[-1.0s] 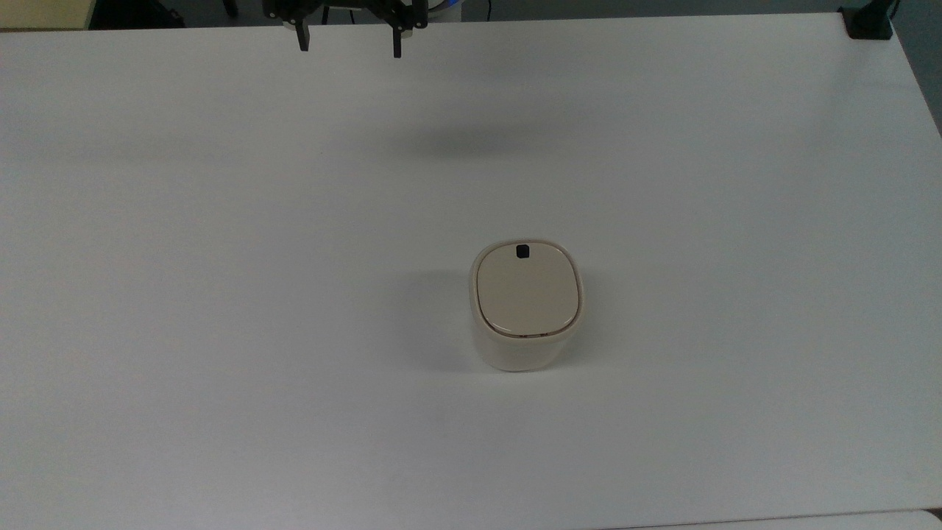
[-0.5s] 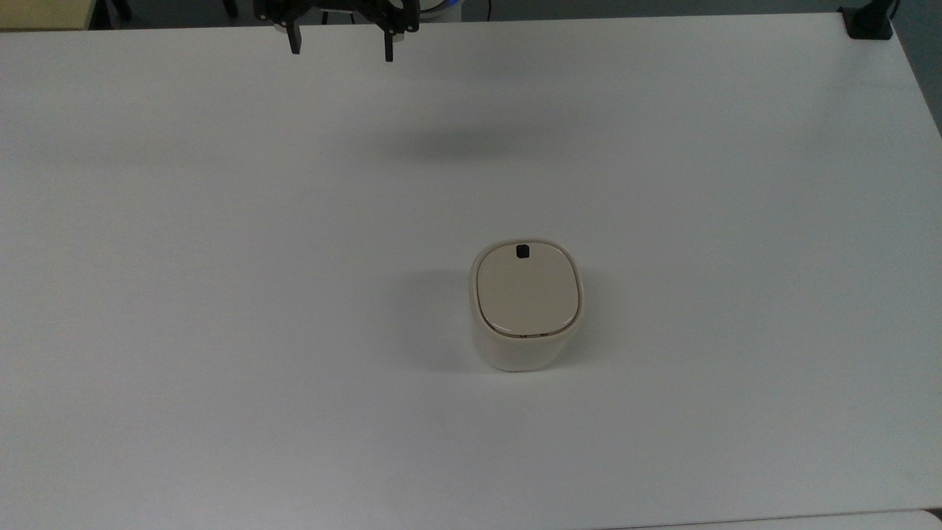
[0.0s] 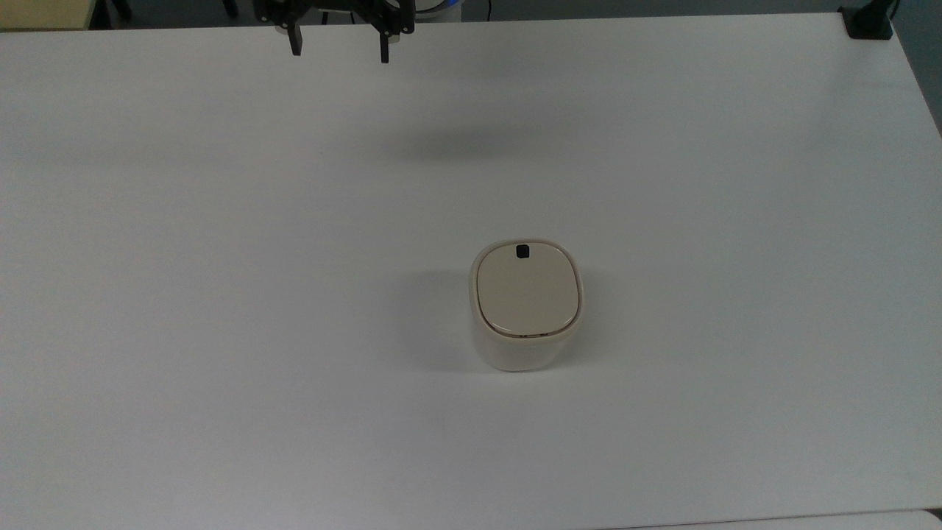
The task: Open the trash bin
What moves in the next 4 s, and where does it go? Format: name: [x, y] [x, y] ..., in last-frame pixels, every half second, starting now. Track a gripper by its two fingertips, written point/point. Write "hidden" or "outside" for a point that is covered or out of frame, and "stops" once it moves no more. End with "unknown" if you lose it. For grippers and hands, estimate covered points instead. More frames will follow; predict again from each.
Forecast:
beige trash bin lid: [527, 289] [527, 289] [527, 289] [527, 289] [527, 290] [528, 290] [536, 301] stops
gripper: [305, 54]/[384, 60] [340, 68]/[359, 69] [390, 128]/[390, 128] [487, 211]/[488, 210] [525, 266]/[525, 266] [530, 270]/[531, 270] [497, 216]/[497, 215] [395, 111]/[395, 111] [356, 60]/[368, 61]

